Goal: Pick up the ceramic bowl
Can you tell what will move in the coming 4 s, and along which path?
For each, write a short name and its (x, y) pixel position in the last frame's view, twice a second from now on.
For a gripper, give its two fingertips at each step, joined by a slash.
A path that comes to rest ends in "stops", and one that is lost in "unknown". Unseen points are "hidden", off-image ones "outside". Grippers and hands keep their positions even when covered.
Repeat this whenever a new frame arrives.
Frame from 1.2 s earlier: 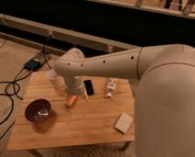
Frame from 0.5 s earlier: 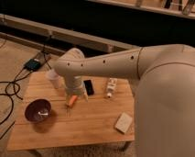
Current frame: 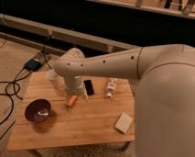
robot's right gripper: (68, 103)/(88, 101) (68, 103)/(88, 101) (69, 103)/(88, 101) (63, 106)/(81, 101) (52, 109)/(69, 102) (46, 111)/(63, 102) (44, 111)/(60, 103) (46, 112)/(58, 105) (51, 108)/(53, 108)

